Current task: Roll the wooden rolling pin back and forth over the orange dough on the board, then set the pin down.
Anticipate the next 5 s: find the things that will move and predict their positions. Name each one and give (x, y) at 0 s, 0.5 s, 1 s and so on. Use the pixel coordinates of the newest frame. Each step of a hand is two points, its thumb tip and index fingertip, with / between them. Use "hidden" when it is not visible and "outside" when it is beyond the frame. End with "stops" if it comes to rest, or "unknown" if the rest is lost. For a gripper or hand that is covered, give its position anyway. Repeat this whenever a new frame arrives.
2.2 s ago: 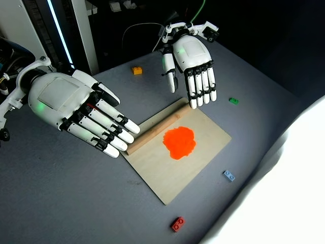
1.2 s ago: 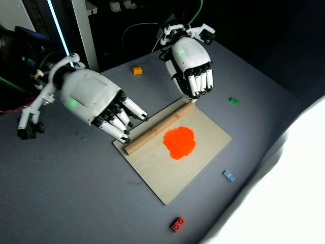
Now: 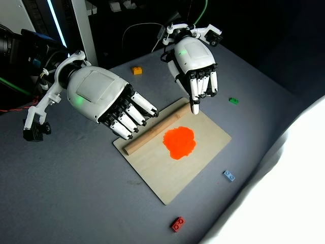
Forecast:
left robot hand: (146, 116)/(155, 117) (144, 117)/(153, 118) (144, 117)/(153, 118) (149, 101)/(164, 123) (152, 92)/(171, 127) (149, 100)/(169, 128) (151, 100)/(172, 127) (151, 105)/(171, 131) (151, 110)/(169, 136) (151, 114)/(168, 140) (152, 121)/(168, 146)
right robot hand: (189, 96)/(196, 113) (190, 95)/(196, 113) (192, 94)/(198, 112) (178, 93)/(207, 110) (167, 94)/(210, 110) (167, 94)/(207, 109) (169, 95)/(205, 107) (164, 99)/(198, 111) (159, 103)/(191, 115) (160, 108)/(192, 120) (158, 111)/(189, 123)

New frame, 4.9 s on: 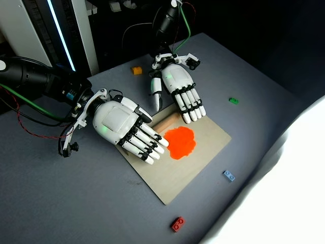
wooden rolling pin: (159, 128) (159, 128) (159, 128) (160, 128) (162, 129) (165, 131) (165, 132) (167, 134) (169, 137) (172, 139) (174, 141)
left robot hand: (151, 120)/(168, 145) (153, 123)/(169, 147) (154, 120)/(171, 144) (156, 122)/(172, 145) (158, 124)/(175, 147) (160, 126)/(177, 149) (163, 126)/(179, 149) (163, 129)/(179, 152) (166, 132)/(182, 156) (169, 135)/(185, 159) (172, 137)/(188, 161)
right robot hand: (157, 111)/(188, 123) (158, 113)/(189, 125) (160, 114)/(190, 127) (162, 115)/(194, 127) (162, 117)/(195, 128) (163, 118)/(196, 129) (164, 121)/(197, 131) (165, 123)/(198, 134) (167, 126)/(200, 137) (168, 129)/(203, 139) (170, 131)/(205, 141)

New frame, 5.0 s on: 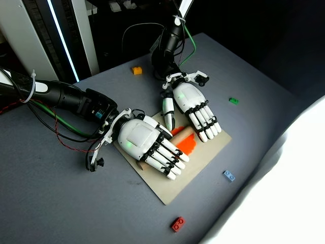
wooden rolling pin: (174, 141) (176, 143) (177, 145) (178, 147) (181, 149) (182, 151) (183, 153) (185, 155) (186, 159) (188, 161) (189, 162)
left robot hand: (172, 137)/(188, 161) (174, 138)/(190, 163) (176, 140)/(192, 164) (178, 142)/(195, 166) (180, 143)/(197, 169) (182, 145)/(198, 171) (183, 147)/(200, 173) (184, 149)/(201, 176) (185, 153)/(202, 181) (186, 156)/(203, 184) (187, 157)/(204, 186)
right robot hand: (170, 131)/(205, 141) (174, 133)/(208, 144) (175, 135)/(210, 146) (176, 137)/(212, 149) (178, 139)/(214, 151) (180, 141)/(217, 153) (182, 144)/(219, 155) (183, 145)/(220, 156) (184, 147)/(221, 159) (185, 150)/(223, 162) (186, 151)/(224, 164)

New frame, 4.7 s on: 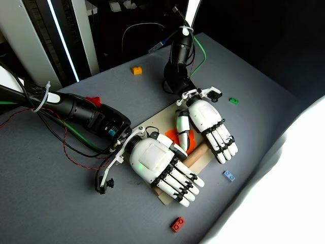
wooden rolling pin: (188, 162) (189, 162) (189, 163) (189, 162) (187, 161) (185, 160) (184, 158) (183, 157) (180, 155) (178, 153) (176, 150)
left robot hand: (187, 157)/(204, 186) (187, 157)/(204, 186) (187, 157)/(204, 186) (187, 157)/(203, 185) (186, 154)/(202, 183) (183, 150)/(199, 179) (181, 147)/(197, 175) (178, 144)/(194, 172) (177, 142)/(189, 168) (175, 140)/(186, 166) (172, 137)/(183, 163)
right robot hand: (185, 150)/(223, 163) (187, 151)/(224, 164) (188, 152)/(225, 165) (187, 151)/(225, 164) (186, 149)/(222, 162) (184, 147)/(220, 160) (182, 144)/(217, 158) (180, 141)/(215, 155) (180, 138)/(211, 153) (180, 136)/(209, 151) (179, 135)/(209, 150)

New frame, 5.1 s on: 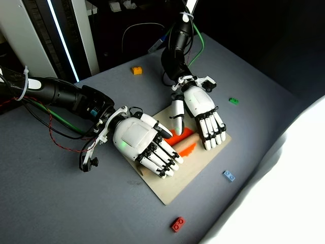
wooden rolling pin: (175, 149) (173, 146) (171, 144) (170, 142) (169, 140) (168, 138) (167, 137) (165, 136) (164, 134) (160, 128) (156, 124)
left robot hand: (172, 136)/(182, 162) (169, 134)/(179, 160) (168, 132)/(178, 158) (166, 130)/(177, 156) (164, 128)/(175, 153) (163, 125)/(174, 150) (161, 123)/(172, 148) (160, 122)/(171, 147) (159, 120)/(170, 144) (157, 118)/(169, 142) (156, 118)/(168, 141)
right robot hand: (179, 135)/(209, 149) (178, 134)/(207, 148) (176, 131)/(206, 146) (175, 128)/(204, 143) (174, 126)/(202, 141) (173, 125)/(201, 139) (171, 124)/(200, 138) (170, 122)/(198, 137) (168, 119)/(196, 135) (167, 117)/(194, 132) (166, 115)/(193, 130)

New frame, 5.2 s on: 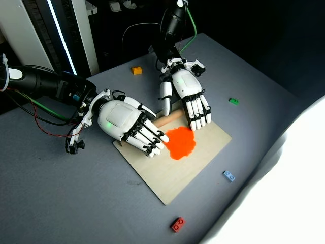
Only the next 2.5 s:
left robot hand: (156, 118)/(168, 141) (157, 117)/(170, 141) (159, 117)/(172, 142) (159, 120)/(173, 147) (153, 127)/(169, 160) (149, 127)/(169, 162)
right robot hand: (166, 115)/(193, 130) (166, 116)/(193, 131) (170, 116)/(198, 132) (170, 113)/(201, 132) (164, 104)/(193, 129) (161, 97)/(192, 126)

